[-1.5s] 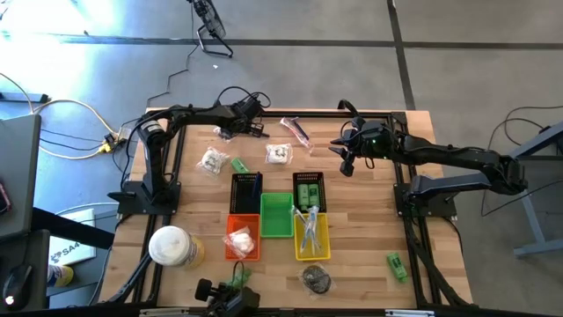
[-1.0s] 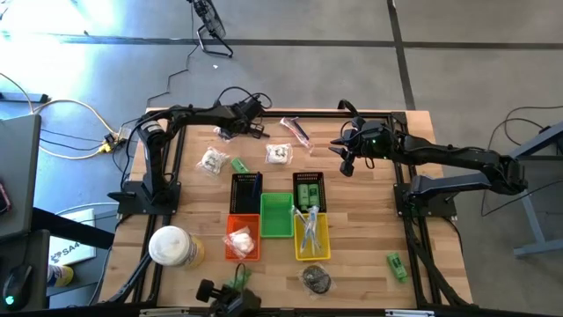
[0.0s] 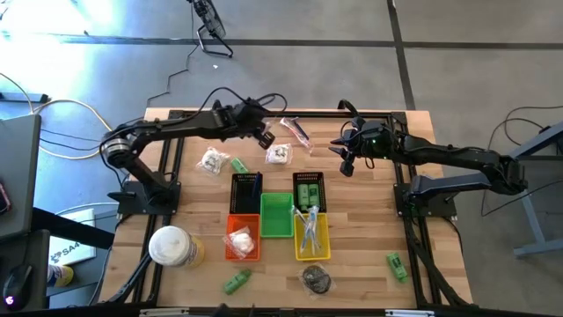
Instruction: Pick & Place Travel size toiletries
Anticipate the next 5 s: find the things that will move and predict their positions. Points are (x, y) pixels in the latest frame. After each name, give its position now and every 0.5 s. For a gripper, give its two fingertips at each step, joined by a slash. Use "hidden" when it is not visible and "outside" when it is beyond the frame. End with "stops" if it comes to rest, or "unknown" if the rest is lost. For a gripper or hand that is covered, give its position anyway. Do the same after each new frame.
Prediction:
dark item in clear plastic bag: hidden hidden hidden (279, 140) (281, 149) (283, 157) (284, 158) (284, 162) stops
robot's left gripper: (264, 124)/(264, 124) (271, 130)/(271, 130) (278, 130)/(278, 130) (280, 138)/(280, 138) (285, 150)/(285, 150) (285, 149)/(285, 149) (285, 149)/(285, 149) (285, 149)/(285, 149) (285, 149)/(285, 149) (283, 149)/(283, 149) (274, 143)/(274, 143)
robot's right gripper: (329, 148)/(331, 144) (323, 155)/(323, 150) (313, 154)/(313, 150) (312, 150)/(313, 145) (311, 153)/(312, 148) (308, 168)/(308, 156) (292, 171)/(291, 158) (289, 169)/(288, 163) stops

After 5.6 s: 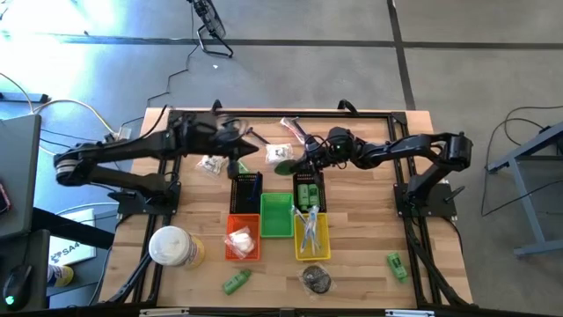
dark item in clear plastic bag: (285, 167) (285, 170) (281, 190) (278, 210) (276, 216) stops
robot's left gripper: (258, 148)/(258, 148) (239, 156)/(239, 156) (237, 159)/(237, 159) stops
robot's right gripper: (290, 169)/(290, 168) (289, 173)/(289, 172) (288, 190)/(288, 188) (284, 212)/(284, 211) (283, 222)/(282, 220) (283, 220)/(281, 208) (284, 209)/(282, 198) (295, 187)/(295, 185) (309, 172)/(309, 172) stops

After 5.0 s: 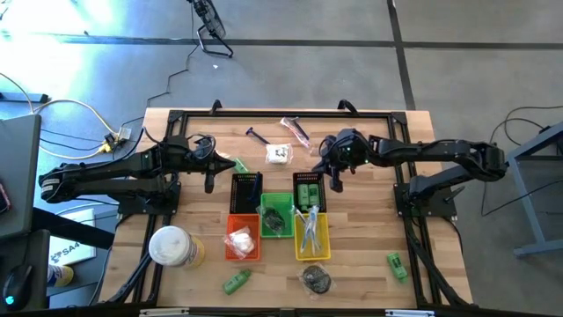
robot's right gripper: (312, 171)/(312, 171) (310, 170)/(310, 170) (311, 162)/(311, 161) (308, 150)/(308, 150) (305, 148)/(305, 147) (295, 155)/(295, 155) (298, 148)/(298, 148) (298, 148)/(305, 138) (300, 144)/(309, 133) (300, 151)/(308, 141) (303, 148)/(310, 140)

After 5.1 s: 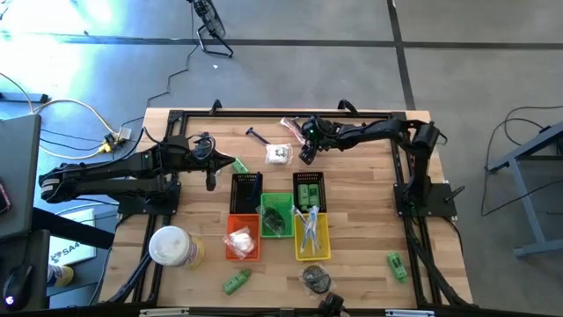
pink toothbrush in clear wrapper: (297, 133) (297, 133) (295, 134) (296, 132) (296, 128) (297, 138) (298, 149) (299, 165) (303, 203) (301, 231) (304, 234)
robot's right gripper: (303, 149)/(310, 140) (304, 148)/(309, 142) (305, 146)/(307, 144) (307, 143)/(309, 140) (310, 136)/(312, 133) (315, 140)/(317, 137) (316, 155)/(318, 152) (315, 177)/(316, 174) (321, 220)/(323, 217) (314, 247)/(316, 244) (316, 252)/(318, 249)

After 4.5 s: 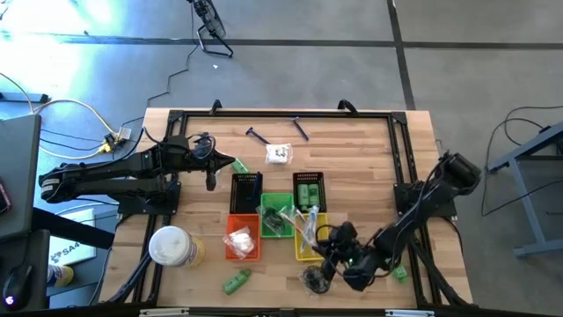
robot's right gripper: (314, 247)/(316, 244) (316, 252)/(318, 249) (318, 248)/(321, 245) (316, 248)/(322, 240) (321, 243)/(322, 241) (322, 234)/(322, 234) (316, 222)/(316, 222) (317, 208)/(317, 208) (318, 190)/(318, 190) (321, 170)/(321, 170) (326, 165)/(326, 165)

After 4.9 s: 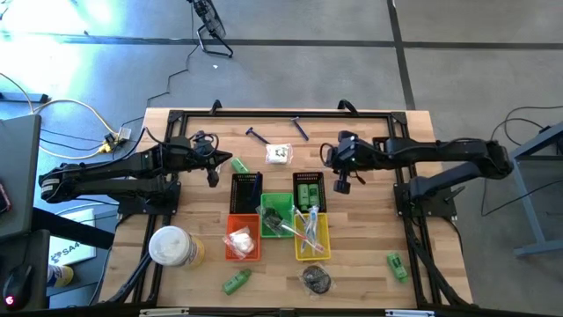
robot's left gripper: (232, 154)/(232, 154) (232, 153)/(232, 153) (232, 154)/(232, 154) (247, 165)/(247, 165) (260, 194)/(260, 194) (266, 208)/(266, 208) (277, 216)/(276, 217) (277, 216)/(275, 225) (280, 215)/(279, 223) (283, 220)/(281, 228) (286, 222)/(284, 229)
robot's right gripper: (326, 165)/(326, 165) (335, 162)/(335, 162) (350, 155)/(350, 155) (350, 153)/(350, 153) (349, 153)/(349, 153) (348, 154)/(348, 154) stops

